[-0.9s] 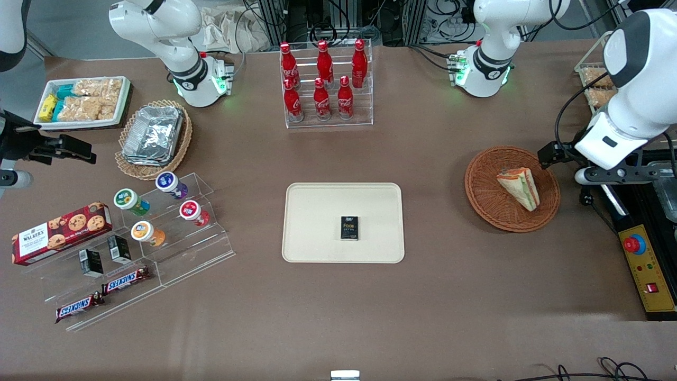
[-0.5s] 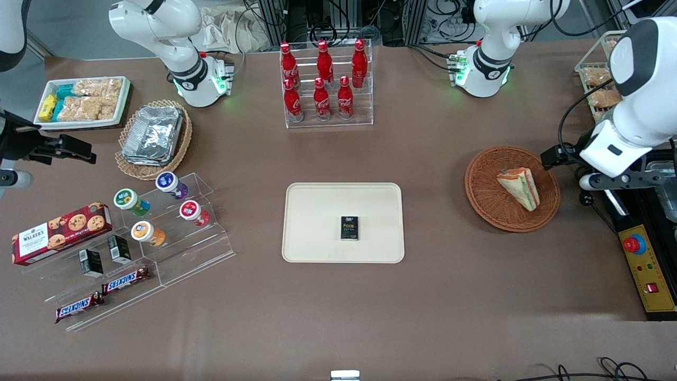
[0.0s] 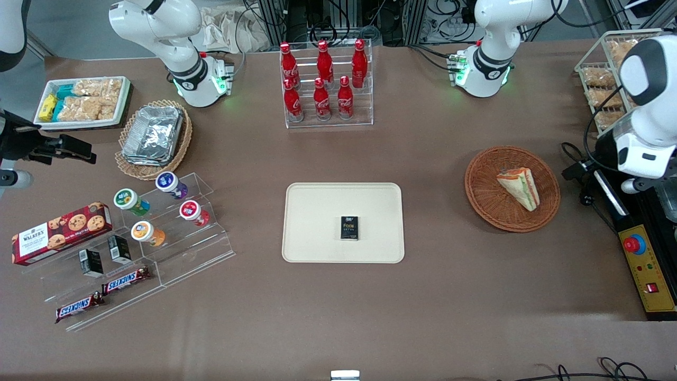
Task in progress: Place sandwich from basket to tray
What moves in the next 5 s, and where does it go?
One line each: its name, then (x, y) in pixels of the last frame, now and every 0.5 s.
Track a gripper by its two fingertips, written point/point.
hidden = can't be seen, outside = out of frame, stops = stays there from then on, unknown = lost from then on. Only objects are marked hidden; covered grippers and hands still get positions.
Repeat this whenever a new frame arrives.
triangular sandwich: (519, 187) (519, 187) (519, 187) (521, 188) (535, 187) (550, 186) (469, 212) (402, 222) hidden hidden (387, 219)
gripper: (565, 178)/(593, 161) (533, 192)/(549, 170) (513, 196)/(528, 176) (512, 195)/(519, 186) (528, 186)/(534, 182) (550, 179)/(559, 175) (460, 197)/(469, 197) (394, 210)/(402, 210) (384, 212)/(391, 212) (378, 214)/(400, 214) (410, 213)/(443, 209)

